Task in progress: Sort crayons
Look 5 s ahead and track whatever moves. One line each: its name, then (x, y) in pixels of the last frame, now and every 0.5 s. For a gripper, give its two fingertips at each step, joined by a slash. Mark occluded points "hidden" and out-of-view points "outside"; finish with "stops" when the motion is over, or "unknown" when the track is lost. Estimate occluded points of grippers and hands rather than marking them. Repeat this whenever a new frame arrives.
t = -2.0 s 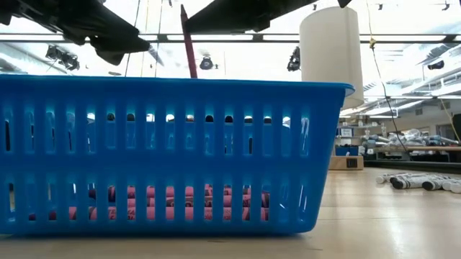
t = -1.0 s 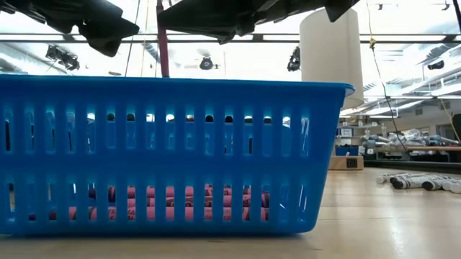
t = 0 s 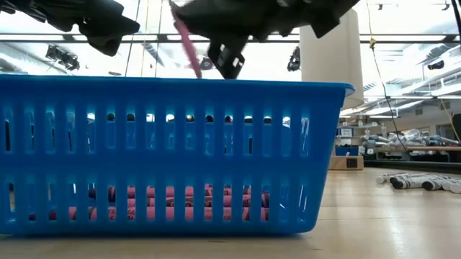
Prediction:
pink crayon: (186, 39) (218, 53) hidden hidden hidden hidden hidden hidden hidden hidden hidden
robot's left gripper: (137, 26)/(121, 9) (140, 29)/(125, 13) (164, 80)/(158, 71) (174, 117)/(164, 116) (179, 147)/(167, 151) (178, 148)/(174, 149) (172, 146)/(172, 146) (166, 145)/(166, 145) (167, 142)/(165, 141) (175, 109)/(172, 112) (161, 90)/(155, 97)
robot's right gripper: (180, 12)/(180, 15) (217, 33)/(213, 43) (245, 38)/(235, 60) (283, 91)/(274, 100) (286, 90)/(276, 99) (284, 91)/(274, 99) (291, 95)/(281, 102) (292, 95)/(282, 103) (313, 109)/(301, 115) (376, 134)/(362, 133) (393, 157)/(377, 154)

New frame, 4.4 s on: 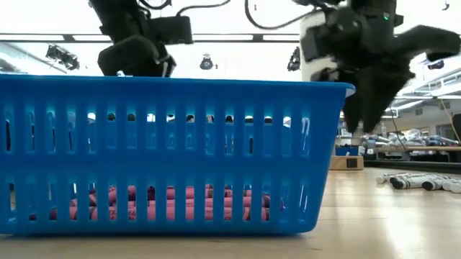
pink crayon: hidden hidden hidden hidden hidden hidden hidden (372, 164) (337, 143) (295, 100) (253, 57)
white crayon: (393, 178) (393, 178) (393, 178) (393, 178) (393, 178) (392, 178) (374, 177) (346, 177) (339, 177) (345, 177) (351, 177)
robot's left gripper: (174, 114)/(171, 117) (165, 90)/(160, 97) (151, 90)/(144, 98) (143, 72)/(140, 74) (141, 64)/(139, 65) (141, 64)/(138, 65) (141, 63)/(138, 64) (140, 64)/(136, 63) (140, 64)/(137, 62) (140, 64)/(137, 62) (140, 58)/(135, 54)
robot's right gripper: (365, 131)/(352, 131) (394, 157)/(378, 154) (397, 155)/(380, 152) (411, 162)/(395, 160) (416, 176)/(404, 173) (410, 178)/(398, 175) (410, 181)/(406, 181) (389, 166)/(387, 166) (347, 145)/(345, 145) (312, 128)/(310, 128) (272, 78)/(271, 80)

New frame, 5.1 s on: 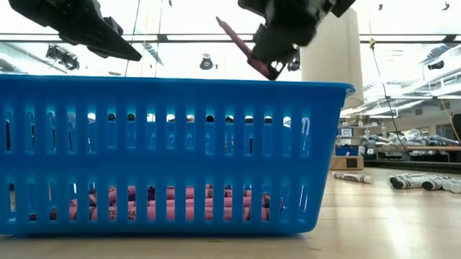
white crayon: (352, 177) (352, 177) (352, 177) (352, 177) (352, 177) (352, 177) (361, 177) (364, 176) hidden (186, 33) (182, 32)
white crayon: (408, 176) (408, 176) (408, 176) (408, 176) (408, 176) (408, 176) (409, 176) (407, 176) (385, 175) (375, 174) (370, 174)
robot's left gripper: (140, 57)/(135, 52) (139, 57)/(133, 52) (139, 56)/(134, 50) (139, 57)/(133, 52) (139, 58)/(133, 52) (138, 58)/(132, 53) (138, 58)/(132, 53) (138, 58)/(132, 54) (133, 57)/(125, 50) (125, 31)/(112, 20) (165, 9)/outside
robot's right gripper: (257, 58)/(256, 61) (235, 34)/(234, 38) (228, 77)/(226, 82) (269, 85)/(264, 100) (336, 152)/(337, 152) (354, 175)/(356, 174) (359, 177)/(362, 177) (354, 181)/(355, 181) (268, 126)/(268, 126) (190, 34)/(190, 36) (180, 21)/(181, 23)

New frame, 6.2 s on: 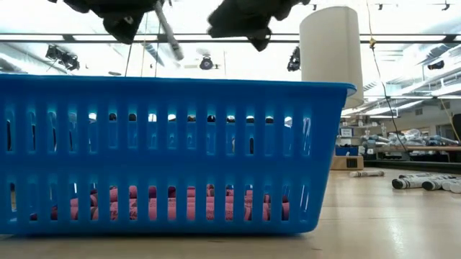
white crayon: (166, 26) (76, 29) hidden hidden hidden hidden hidden hidden hidden hidden hidden
robot's left gripper: outside outside outside outside outside (72, 55)/(53, 45) (148, 66)/(140, 70) (158, 65)/(148, 69) (154, 69)/(145, 73) (154, 53)/(150, 53) (158, 57)/(155, 56)
robot's right gripper: (210, 22)/(210, 31) (253, 47)/(252, 54) (254, 42)/(253, 47) (248, 36)/(247, 42) (255, 63)/(253, 66) (278, 108)/(274, 108) (311, 135)/(306, 134) (323, 138)/(315, 137) (358, 140)/(344, 137) (385, 136)/(371, 134) (410, 129)/(395, 127)

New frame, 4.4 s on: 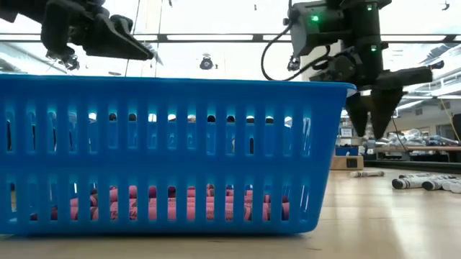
white crayon: (367, 173) (367, 173) (367, 173) (367, 173) (367, 173) (367, 173) (367, 173) (366, 173) (365, 173) hidden (237, 68)
robot's left gripper: (152, 55)/(147, 56) (158, 57)/(155, 56) (157, 57)/(155, 56) (157, 58)/(155, 56) (157, 58)/(155, 57) (156, 62)/(154, 62) (156, 62)/(154, 62) (156, 61)/(154, 60) (156, 61)/(154, 60) (155, 56)/(151, 54) (159, 51)/(156, 48)
robot's right gripper: (377, 138)/(362, 136) (409, 129)/(394, 127) (419, 122)/(403, 120) (409, 117)/(393, 116) (380, 138)/(368, 134) (369, 146)/(360, 143) (369, 148)/(358, 146) (374, 171)/(365, 169) (367, 183)/(361, 181) (321, 163)/(321, 163) (236, 66)/(236, 66)

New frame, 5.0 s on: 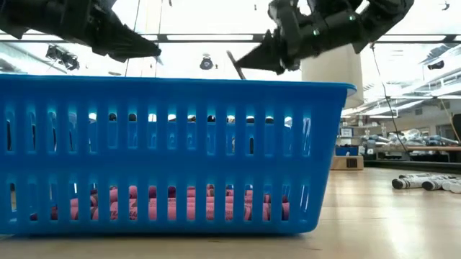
white crayon: (237, 68) (221, 27) (218, 8) (217, 12) (210, 15) (194, 15) hidden hidden hidden hidden hidden
robot's left gripper: (159, 51)/(156, 48) (184, 49)/(184, 42) (215, 47)/(218, 40) (234, 32)/(237, 27) (234, 39)/(235, 38) (218, 35)/(218, 34) (89, 70)/(87, 68) outside outside outside outside
robot's right gripper: (236, 66)/(236, 66) (218, 13)/(218, 14) outside (217, 2)/(218, 3) (216, 7)/(216, 11) (221, 6)/(222, 17) (231, 28)/(233, 37) (231, 33)/(234, 41) (232, 35)/(234, 43) (233, 44)/(236, 52) (242, 72)/(245, 75)

